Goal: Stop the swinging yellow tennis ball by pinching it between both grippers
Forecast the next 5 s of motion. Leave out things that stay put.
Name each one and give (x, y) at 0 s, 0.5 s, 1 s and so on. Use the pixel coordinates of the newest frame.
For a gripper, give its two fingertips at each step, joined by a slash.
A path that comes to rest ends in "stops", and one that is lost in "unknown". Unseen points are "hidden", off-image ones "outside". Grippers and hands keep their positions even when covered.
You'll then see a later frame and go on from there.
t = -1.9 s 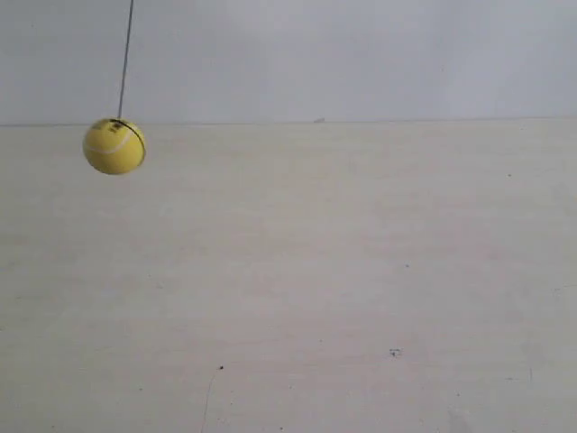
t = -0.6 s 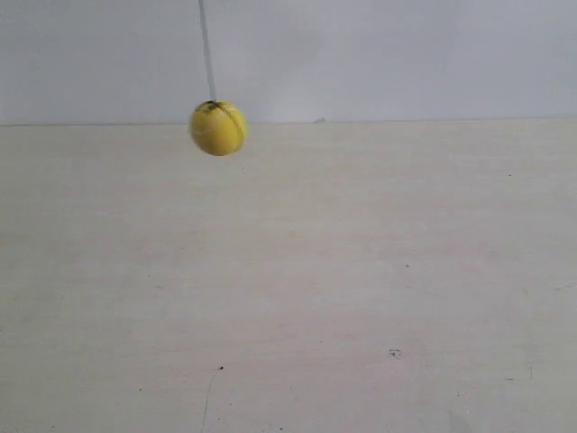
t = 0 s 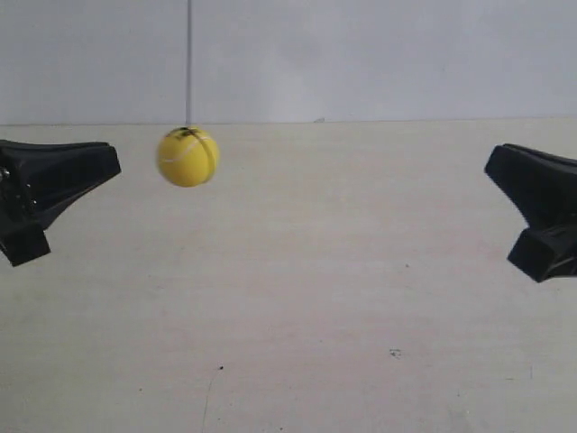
yellow tennis ball: (188, 156) (253, 137) (244, 155) (217, 130) (300, 140) (310, 139) (282, 129) (268, 124) (282, 143) (281, 150) (277, 152)
robot's left gripper: (125, 154)/(128, 156) (125, 149)/(129, 152) (206, 162)/(209, 165) (201, 139)/(204, 142) (245, 139)/(248, 141) (285, 149)/(288, 152) (288, 147)/(291, 150) (282, 163)/(285, 166) (278, 178)/(281, 181) (235, 167)/(237, 171) (221, 160)/(223, 163)
robot's right gripper: (484, 156)/(484, 156) (425, 184)/(425, 184) (418, 166)/(418, 166) (409, 165)/(409, 165) (405, 168)/(405, 168) (375, 187)/(375, 187) (341, 156)/(341, 156) (351, 161)/(351, 161) (337, 181)/(337, 181) (310, 208)/(310, 208) (297, 201)/(297, 201)

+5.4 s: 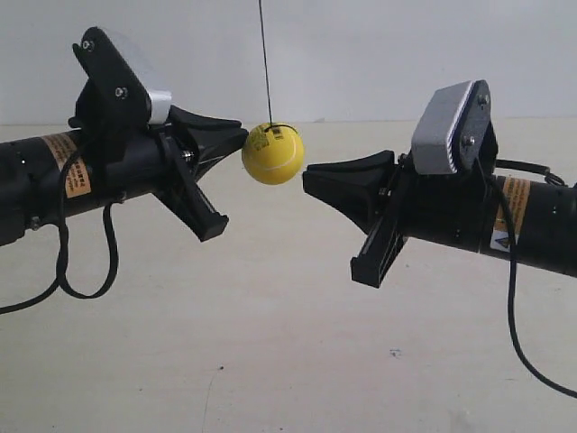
yellow tennis ball: (273, 153) (286, 145) (288, 146) (290, 147) (293, 150) (290, 150) (253, 162) (255, 161) (270, 163) (264, 169) (258, 165)
robot's left gripper: (246, 132)/(249, 136) (254, 144)/(257, 148) (255, 144)/(258, 148) (258, 136)/(261, 140) (260, 154)/(263, 157) (260, 152)/(263, 156) (202, 141)/(205, 144) (224, 141)/(227, 144) (241, 159)/(244, 162) stops
robot's right gripper: (299, 180)/(299, 180) (299, 174)/(299, 174) (302, 167)/(302, 167) (325, 159)/(325, 159) (318, 158)/(318, 158) (317, 158)/(317, 158) (348, 156)/(348, 156) (312, 170)/(312, 170) (310, 170)/(310, 170) (307, 166)/(307, 166) (283, 178)/(283, 178)

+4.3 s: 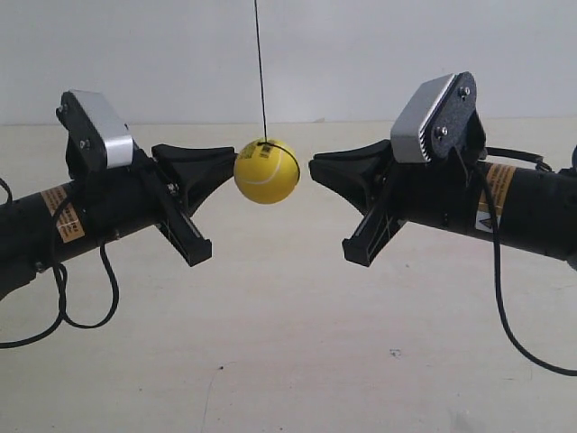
yellow tennis ball: (267, 170) (260, 167) (254, 163) (254, 159) (257, 157) (258, 157) (265, 167) (276, 183) (255, 176) (253, 171) (266, 193)
robot's left gripper: (241, 158)/(244, 162) (243, 160)/(246, 164) (238, 158)/(241, 162) (227, 162)/(229, 166) (229, 166)/(232, 169) (230, 167)/(232, 170) (231, 168)/(233, 171) (208, 170)/(211, 173) (163, 159)/(166, 160) (176, 160)/(179, 162) (177, 150)/(180, 153)
robot's right gripper: (309, 169)/(309, 169) (289, 175)/(289, 175) (283, 179)/(283, 179) (285, 175)/(285, 175) (287, 172)/(287, 172) (288, 172)/(288, 172) (288, 172)/(288, 172) (338, 163)/(338, 163) (380, 156)/(380, 156) (380, 154)/(380, 154) (391, 132)/(391, 132)

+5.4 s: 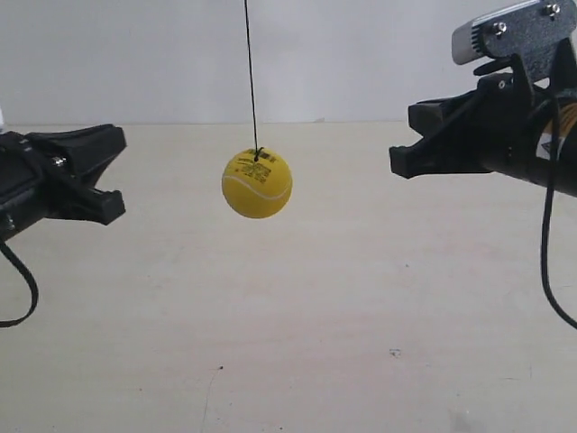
yellow tennis ball: (257, 183) (261, 186) (249, 175) (256, 188) (256, 189) (255, 189) (258, 196) (262, 204) (259, 204) (268, 210) (266, 211)
robot's left gripper: (119, 131)/(123, 133) (25, 114)/(30, 115) outside outside outside outside outside outside outside outside outside
robot's right gripper: (410, 113)/(410, 113) (458, 74)/(458, 74) outside outside outside outside stops

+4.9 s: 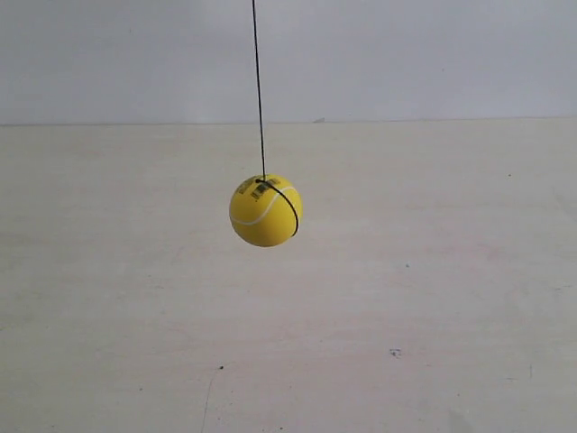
yellow tennis ball: (266, 210) (266, 214) (264, 212) (260, 211) (262, 214) (263, 212) (261, 209) (262, 218) (267, 218) (253, 218) (261, 218)

